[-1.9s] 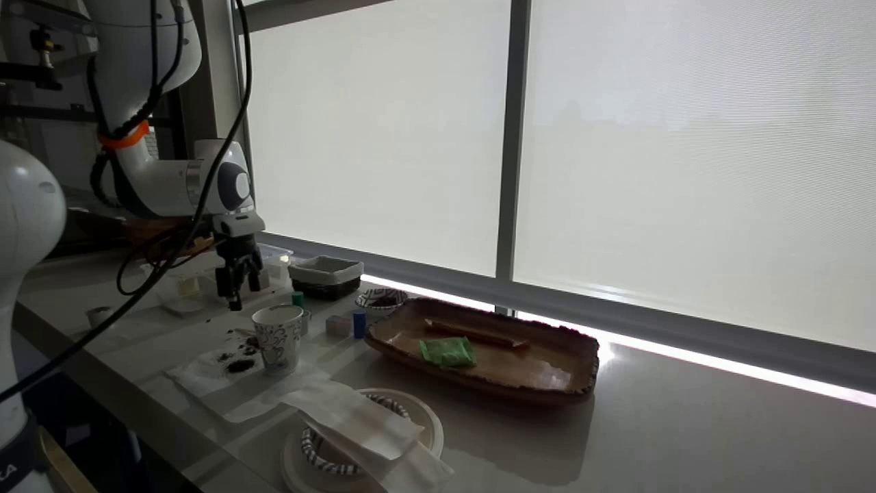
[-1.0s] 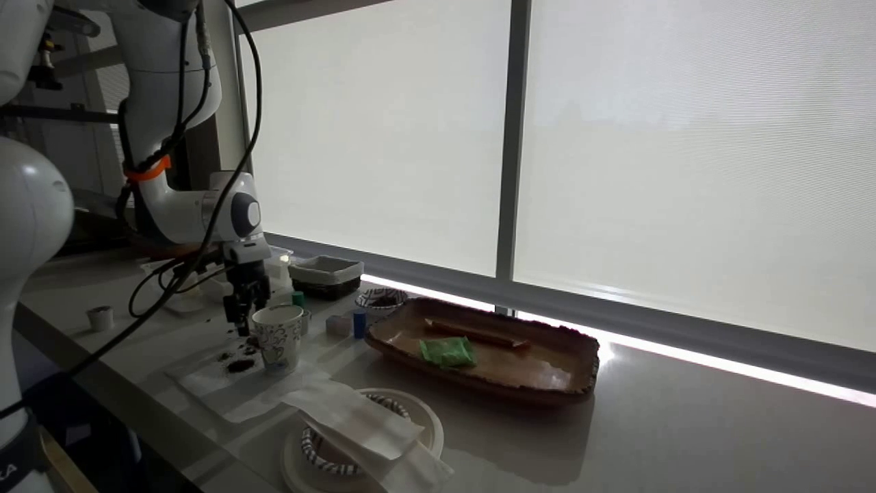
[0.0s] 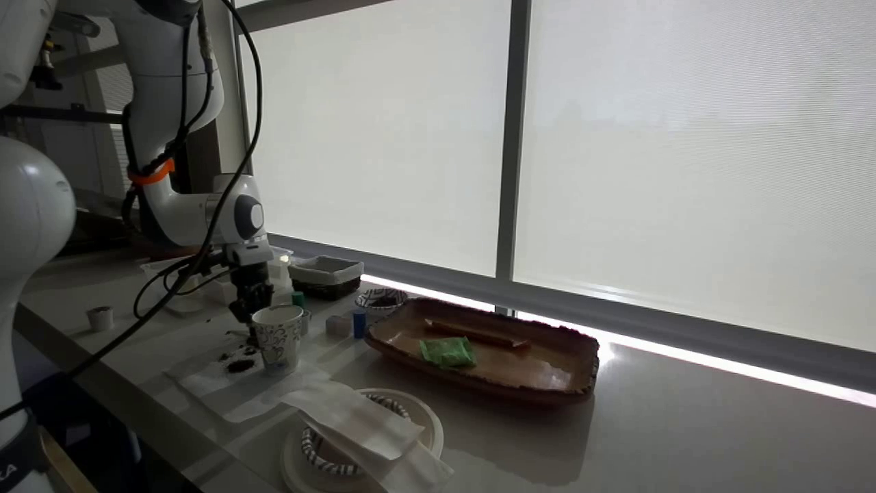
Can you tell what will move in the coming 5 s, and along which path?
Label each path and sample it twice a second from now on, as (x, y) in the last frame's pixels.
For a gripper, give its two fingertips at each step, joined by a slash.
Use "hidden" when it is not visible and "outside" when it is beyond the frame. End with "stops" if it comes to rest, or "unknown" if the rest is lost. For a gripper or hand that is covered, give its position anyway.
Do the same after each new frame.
white plastic spoon: (259, 336) (259, 336) (259, 336) (257, 328) (253, 307) (251, 288) (255, 281) (256, 281) (257, 283) (262, 285) (263, 288)
gripper: (256, 334)/(261, 329) (254, 336)/(263, 328) (258, 334)/(261, 331) (258, 331)/(261, 328) (254, 309)/(258, 307) (247, 289)/(252, 287) (253, 279)/(257, 277) (252, 283)/(257, 280) stops

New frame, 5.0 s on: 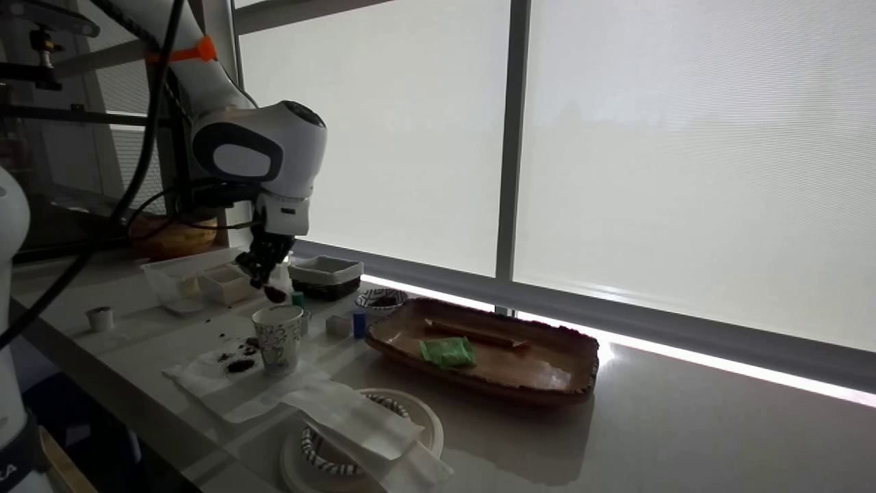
white plastic spoon: (263, 288) (263, 286) (267, 283) (270, 283) (269, 285) (268, 283) (267, 280) (257, 275) (257, 276) (270, 283) (282, 281)
gripper: (256, 286)/(261, 283) (255, 284)/(260, 281) (260, 279)/(265, 276) (261, 274)/(267, 270) (262, 276)/(268, 273) (262, 273)/(268, 269) (260, 266)/(267, 263) (246, 257)/(253, 254) (245, 258)/(252, 255) (264, 280)/(270, 277) (278, 279)/(284, 275)

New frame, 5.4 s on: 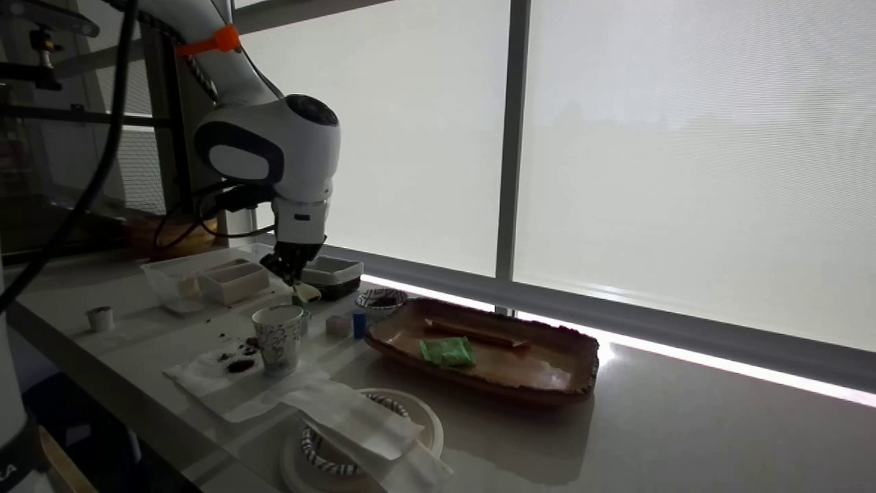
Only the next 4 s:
white plastic spoon: (296, 286) (304, 294) (313, 301) (316, 311) (316, 327) (320, 346) (325, 351) (329, 356) (333, 360)
gripper: (288, 284)/(293, 280) (297, 303)/(302, 300) (306, 300)/(309, 296) (307, 315)/(309, 312) (307, 327)/(307, 324) (304, 356)/(304, 353) (300, 384)/(300, 380) (313, 384)/(314, 370) (331, 344)/(333, 321)

